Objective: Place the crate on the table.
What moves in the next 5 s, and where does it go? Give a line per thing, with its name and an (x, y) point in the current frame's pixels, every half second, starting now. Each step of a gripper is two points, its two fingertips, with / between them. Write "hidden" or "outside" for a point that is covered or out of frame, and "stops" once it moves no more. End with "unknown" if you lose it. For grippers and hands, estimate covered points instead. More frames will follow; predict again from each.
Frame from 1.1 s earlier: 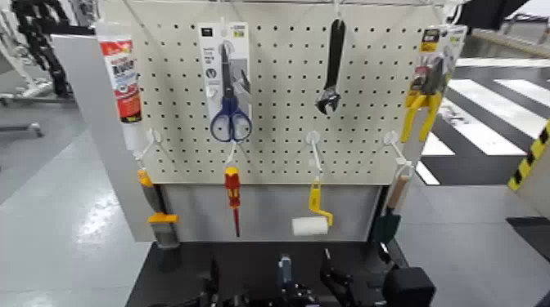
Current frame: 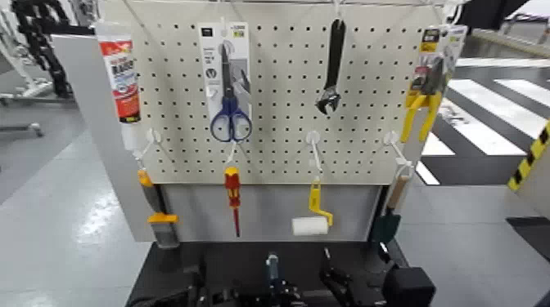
dark blue crate with handle: (276, 302) (266, 301) (256, 300) (255, 294) (253, 289) stops
left gripper: (289, 286)/(285, 301) (280, 279)/(277, 292) (272, 271)/(268, 284) (272, 261)/(268, 273) (272, 253)/(268, 263) (273, 251)/(269, 261) (273, 250)/(269, 267) (269, 242)/(264, 287) (263, 236)/(257, 301) (248, 235)/(238, 291) (233, 234)/(219, 280)

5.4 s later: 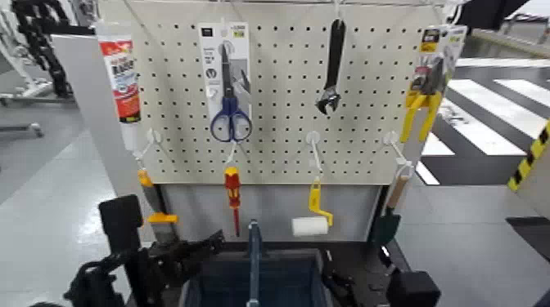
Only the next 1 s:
left gripper: (221, 233)/(205, 271) (166, 243)/(205, 255) (142, 256)/(198, 260)

